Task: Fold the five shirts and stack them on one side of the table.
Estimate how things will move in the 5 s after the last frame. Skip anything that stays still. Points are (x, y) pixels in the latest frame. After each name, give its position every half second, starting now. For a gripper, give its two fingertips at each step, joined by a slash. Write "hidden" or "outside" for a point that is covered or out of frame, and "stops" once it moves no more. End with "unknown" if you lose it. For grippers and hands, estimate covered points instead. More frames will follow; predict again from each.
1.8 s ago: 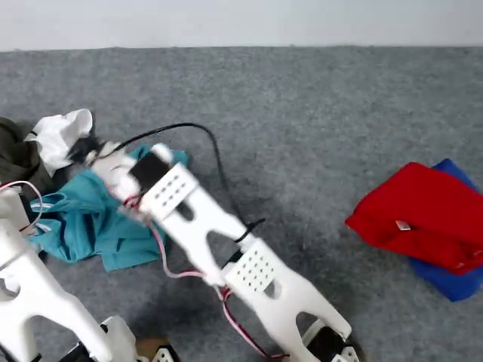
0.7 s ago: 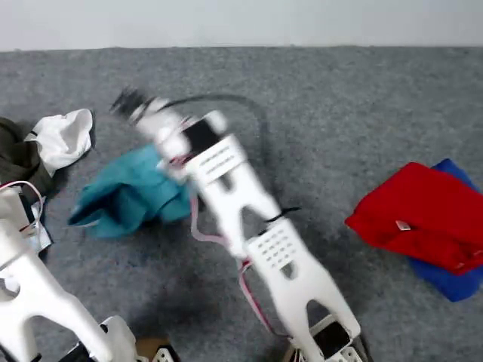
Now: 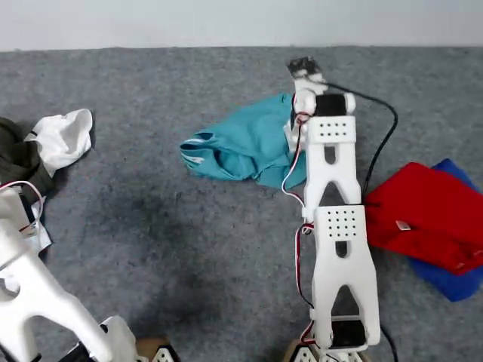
teal t-shirt: (253, 142) (255, 145) (255, 145) (255, 145) (175, 149) (169, 151) (212, 152) (238, 153) (238, 153) (238, 153) (238, 147)
left gripper: (26, 222)/(34, 222) (26, 222)/(34, 222) (26, 222)/(34, 222) (26, 222)/(34, 222) (27, 225)/(35, 225) (66, 217)/(75, 218) (131, 202)/(140, 203) (184, 194)/(196, 198) (215, 198)/(227, 204) (223, 200)/(233, 207) (223, 175)/(231, 179)
right gripper: (299, 130)/(307, 129) (228, 155)/(245, 147) (198, 173)/(211, 166) (220, 163)/(227, 160) (148, 150)/(155, 145) (175, 143)/(183, 139) (268, 141)/(276, 139) (323, 140)/(331, 140) stops

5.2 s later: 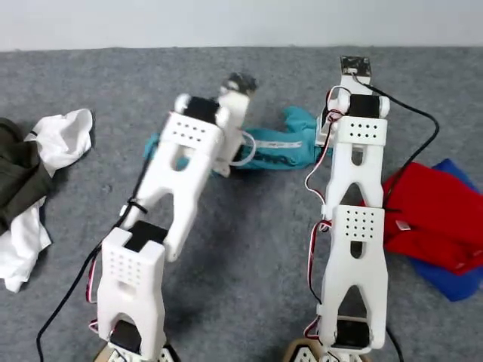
teal t-shirt: (238, 143) (240, 119) (230, 104) (229, 154) (221, 157) (215, 153) (215, 152) (215, 151) (220, 128) (246, 154) (242, 102)
left gripper: (222, 162)/(229, 165) (189, 115)/(197, 117) (147, 78)/(159, 80) (163, 111)/(173, 114) (175, 135)/(183, 137) (176, 136)/(184, 138) (176, 137)/(185, 140) (177, 139)/(185, 141) (137, 102)/(148, 104) (96, 84)/(106, 86) (88, 37)/(99, 38)
right gripper: (322, 140)/(330, 140) (306, 106)/(313, 106) (314, 66)/(323, 65) (300, 140)/(320, 140) (276, 177)/(290, 174) (262, 155)/(270, 152) (266, 143)/(274, 140) (271, 132)/(278, 129) (309, 77)/(323, 72) (362, 93)/(385, 81) (362, 43)/(382, 37)

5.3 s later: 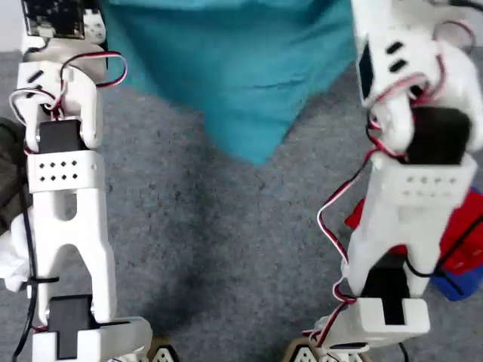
teal t-shirt: (234, 57) (247, 109) (244, 154) (251, 189) (248, 207) (242, 203) (239, 194) (238, 188) stops
left gripper: (89, 4)/(100, 4) (117, 79)/(126, 80) (129, 165)/(137, 166) (126, 213)/(134, 215) (129, 238)/(137, 240) (131, 227)/(139, 229) (128, 208)/(135, 209) (123, 196)/(135, 196) (105, 185)/(139, 187) (100, 198)/(144, 200) (104, 238)/(150, 236)
right gripper: (355, 0)/(370, 0) (355, 58)/(367, 54) (352, 147)/(363, 142) (363, 217)/(374, 214) (347, 243)/(358, 239) (326, 207)/(336, 203) (308, 159)/(317, 156) (297, 133)/(307, 130) (300, 119)/(316, 116) (315, 150)/(330, 149) (312, 204)/(320, 203)

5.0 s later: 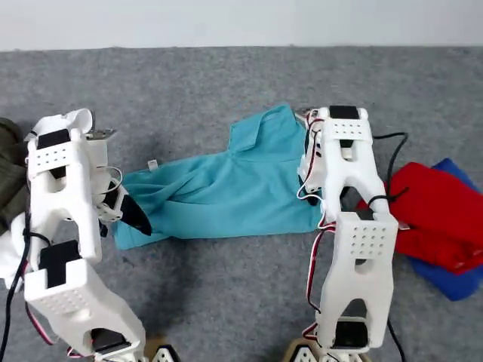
teal t-shirt: (238, 186) (240, 187) (252, 189) (253, 189) (254, 189) (253, 189) stops
left gripper: (103, 237)/(149, 235) (109, 253)/(156, 252) (112, 258)/(158, 258) (109, 234)/(156, 240) (144, 215)/(174, 222) (147, 213)/(156, 217) (138, 195)/(146, 197) (130, 182)/(137, 182) (128, 193)/(135, 193) (150, 178)/(157, 178) (151, 171)/(159, 171)
right gripper: (311, 204)/(319, 203) (324, 200)/(332, 200) (349, 183)/(357, 185) (351, 182)/(359, 183) (352, 178)/(361, 179) (343, 181)/(351, 182) (318, 190)/(326, 190) (293, 200)/(301, 198) (272, 205)/(280, 202) (272, 211)/(281, 209) (288, 209)/(296, 208)

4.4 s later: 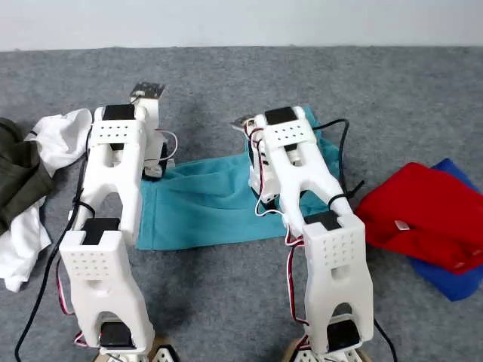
teal t-shirt: (248, 190) (249, 189) (251, 188) (251, 188) (250, 189) (244, 193) (234, 198) (224, 203) (222, 205) stops
left gripper: (149, 179)/(157, 179) (150, 172)/(158, 172) (152, 164)/(160, 164) (152, 183)/(160, 183) (151, 207)/(158, 207) (140, 224)/(148, 225) (125, 233)/(133, 235) (101, 239)/(109, 240) (98, 210)/(106, 210) (137, 189)/(145, 190) (159, 189)/(166, 191)
right gripper: (270, 211)/(278, 209) (286, 209)/(294, 208) (302, 208)/(310, 207) (318, 197)/(327, 197) (331, 186)/(340, 187) (328, 189)/(336, 190) (325, 200)/(333, 200) (324, 203)/(332, 203) (325, 193)/(333, 193) (316, 191)/(324, 191) (312, 202)/(320, 202)

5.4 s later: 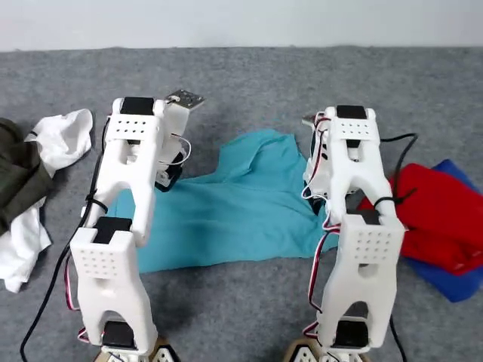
teal t-shirt: (227, 212) (234, 225) (233, 226) (233, 226) (232, 225) (232, 224) stops
left gripper: (158, 189)/(166, 191) (158, 201)/(166, 202) (161, 203)/(168, 205) (163, 205)/(169, 207) stops
right gripper: (316, 215)/(325, 215) (328, 247)/(336, 247) (304, 219)/(312, 218) (279, 191)/(288, 188) (263, 172)/(272, 168) (251, 155)/(260, 152) (257, 154)/(266, 152) (249, 166)/(258, 163) (265, 163)/(274, 161) (295, 151)/(304, 149) (292, 156)/(301, 154)

